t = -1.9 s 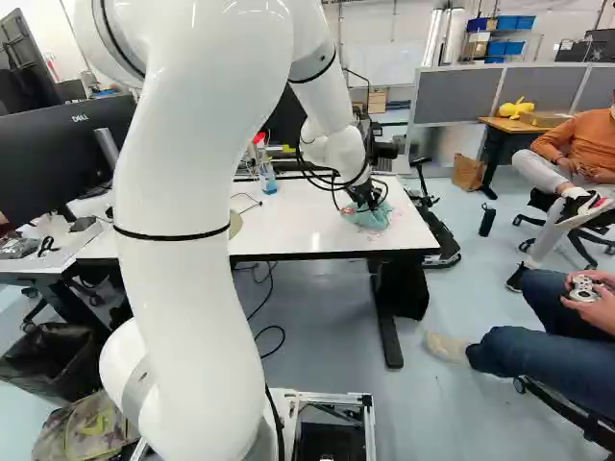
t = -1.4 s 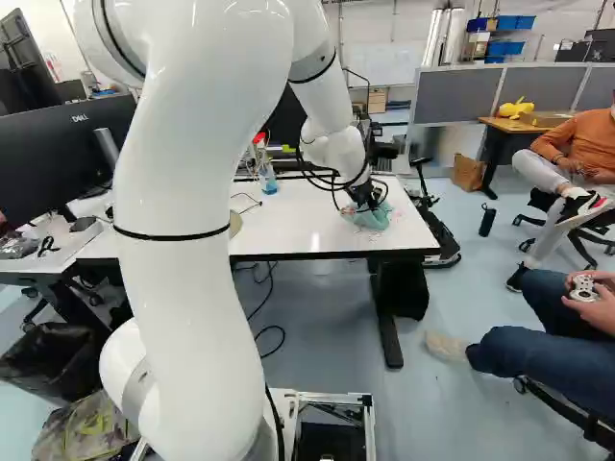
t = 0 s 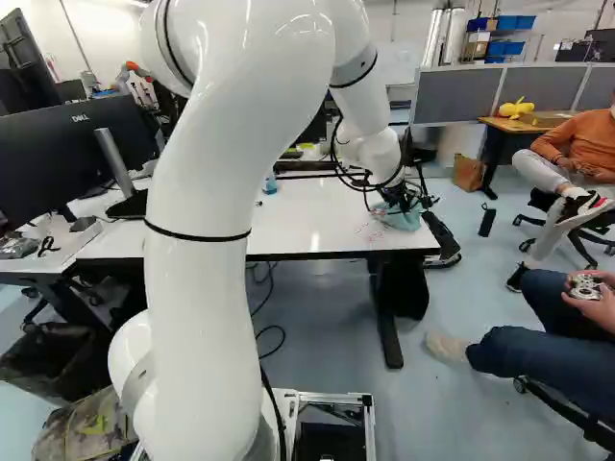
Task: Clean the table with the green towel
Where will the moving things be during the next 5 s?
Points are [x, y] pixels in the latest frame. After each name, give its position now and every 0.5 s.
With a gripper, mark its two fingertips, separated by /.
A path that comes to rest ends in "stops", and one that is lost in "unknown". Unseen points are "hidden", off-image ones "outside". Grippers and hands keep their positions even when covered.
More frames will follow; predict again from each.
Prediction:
green towel: [398, 215] [391, 222] [380, 228] [372, 230] [375, 225] [379, 220] [387, 216] [398, 213] [401, 216] [395, 222] [387, 227]
robot's right gripper: [402, 213]/[408, 215] [394, 219]/[400, 221] [383, 225]/[389, 227] [370, 229]/[376, 231] [367, 222]/[373, 224] [379, 217]/[384, 218] [391, 212]/[396, 214] [404, 209]/[409, 211] [407, 213]/[413, 214] [399, 219]/[404, 221] [391, 225]/[396, 228]

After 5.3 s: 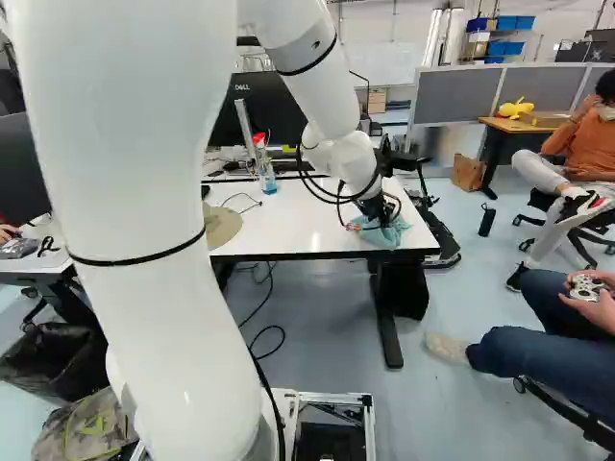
green towel: [381, 230] [368, 235] [366, 230] [368, 225] [373, 219] [376, 215] [373, 213] [369, 213] [360, 213] [346, 218] [337, 222]
robot's right gripper: [382, 228]/[388, 230] [370, 233]/[376, 234] [365, 227]/[371, 228] [370, 219]/[376, 220] [381, 213]/[386, 215] [382, 209]/[388, 211] [378, 208]/[383, 209] [373, 208]/[378, 210] [365, 209]/[371, 211] [350, 214]/[356, 216] [340, 216]/[346, 219]

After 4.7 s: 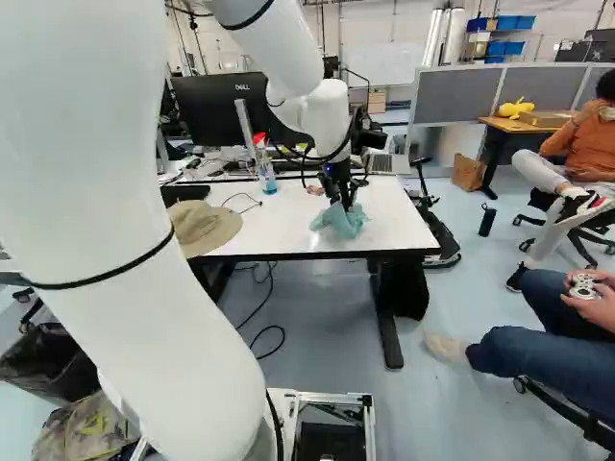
green towel: [340, 220] [334, 224] [333, 222] [329, 221] [322, 220] [330, 222] [346, 223] [353, 226] [354, 230] [361, 232] [371, 232]
robot's right gripper: [344, 215]/[350, 217] [339, 218]/[345, 220] [338, 217]/[344, 219] [332, 215]/[338, 217] [323, 216]/[329, 217] [332, 214]/[338, 215] [351, 218]/[357, 220] [356, 221]/[361, 223] [355, 223]/[361, 225] [367, 228]/[373, 230] [375, 226]/[381, 228]

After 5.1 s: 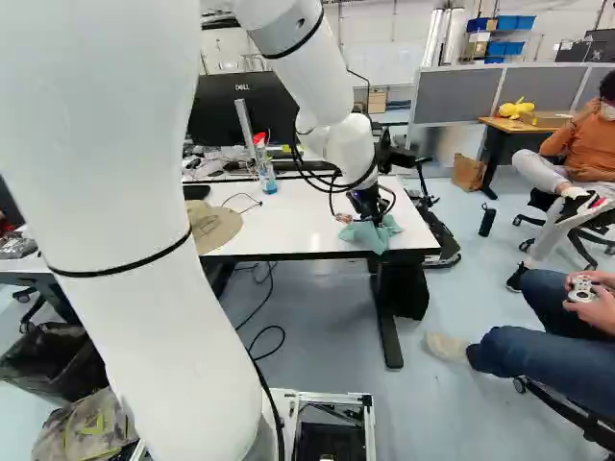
robot's right gripper: [375, 227]/[380, 230] [374, 229]/[380, 231] [373, 231]/[379, 233] [372, 233]/[378, 235] [371, 233]/[377, 235] [362, 228]/[368, 230] [373, 225]/[379, 228] [381, 233]/[387, 236] [371, 238]/[377, 241] [361, 234]/[367, 236] [372, 229]/[377, 231]

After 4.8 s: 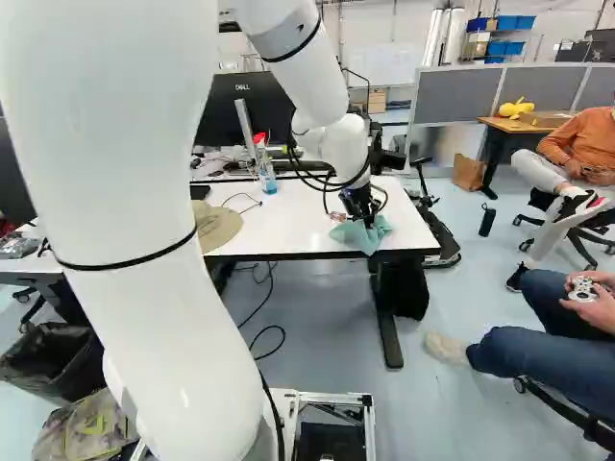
green towel: [361, 233] [376, 234] [372, 239] [366, 237] [361, 233] [350, 230] [331, 232] [323, 233] [320, 228] [311, 222] [300, 218]
robot's right gripper: [366, 229]/[371, 232] [381, 231]/[386, 234] [376, 237]/[382, 240] [364, 232]/[370, 235] [365, 228]/[371, 230] [354, 224]/[360, 226] [336, 226]/[342, 229] [328, 228]/[334, 231] [327, 223]/[333, 226] [317, 217]/[323, 219] [305, 214]/[311, 215]

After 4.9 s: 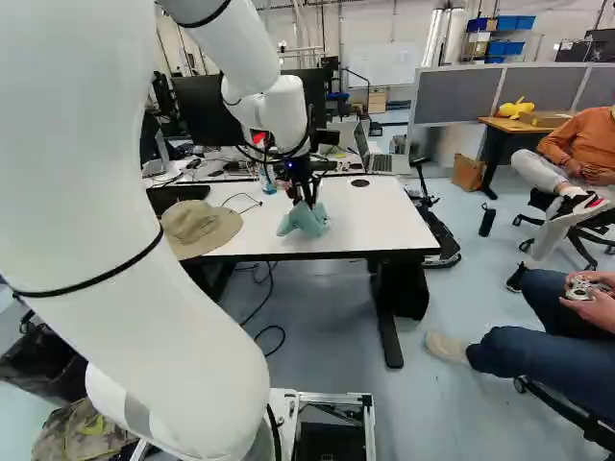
green towel: [303, 219] [289, 215] [276, 212] [265, 210] [269, 216] [271, 219] stops
robot's right gripper: [308, 215]/[314, 216] [293, 212]/[299, 212] [280, 208]/[286, 208] [268, 205]/[273, 205] [262, 204]/[279, 205] [251, 200]/[288, 202] [251, 200]/[289, 202] [253, 201]/[291, 203] [257, 204]/[294, 205] [261, 207]/[299, 208] [265, 210]/[303, 211]

